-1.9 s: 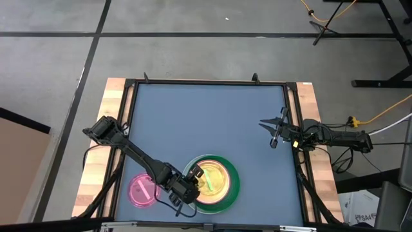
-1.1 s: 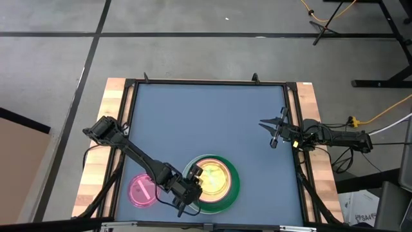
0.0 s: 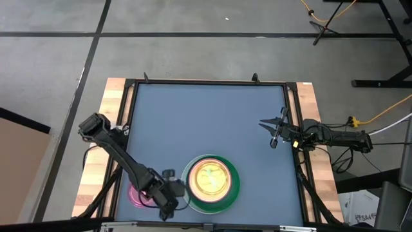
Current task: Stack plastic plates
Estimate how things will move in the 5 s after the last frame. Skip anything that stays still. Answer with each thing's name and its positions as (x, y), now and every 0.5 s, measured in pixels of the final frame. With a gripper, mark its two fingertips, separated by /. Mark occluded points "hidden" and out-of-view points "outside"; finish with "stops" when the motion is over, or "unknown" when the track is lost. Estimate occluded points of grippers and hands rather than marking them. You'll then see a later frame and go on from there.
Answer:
translucent pink plate: (144, 190) (144, 190) (144, 190) (144, 190) (144, 190) (143, 190) (142, 190) (142, 190) (143, 187) (145, 183) (153, 168)
robot's left gripper: (179, 195)/(178, 200) (159, 188)/(162, 192) (158, 191)/(162, 192) (160, 189)/(164, 190) (158, 190)/(163, 191) (155, 191)/(159, 192) (155, 191)/(159, 192) (155, 191)/(159, 192) (157, 190)/(157, 190) (159, 189)/(159, 189) (163, 177)/(163, 177)

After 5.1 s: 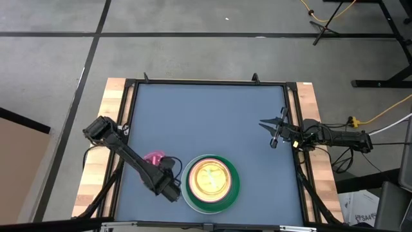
translucent pink plate: (155, 165) (167, 146) (177, 138) (195, 137) (208, 151) (213, 171) (212, 179) stops
robot's left gripper: (163, 174)/(163, 174) (174, 157)/(174, 157) (182, 150)/(182, 150) (195, 148)/(195, 148) (201, 166)/(201, 166) (200, 183)/(200, 183) (199, 188)/(199, 188) (200, 187)/(200, 187) stops

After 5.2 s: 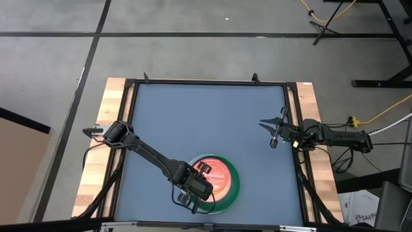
robot's left gripper: (203, 185)/(201, 188) (200, 190)/(199, 193) (203, 185)/(202, 187) (202, 174)/(202, 174) (200, 139)/(200, 139) (169, 113)/(169, 113) (155, 116)/(155, 116) (149, 117)/(149, 117) (155, 120)/(155, 120) (160, 123)/(160, 123) (162, 123)/(162, 123)

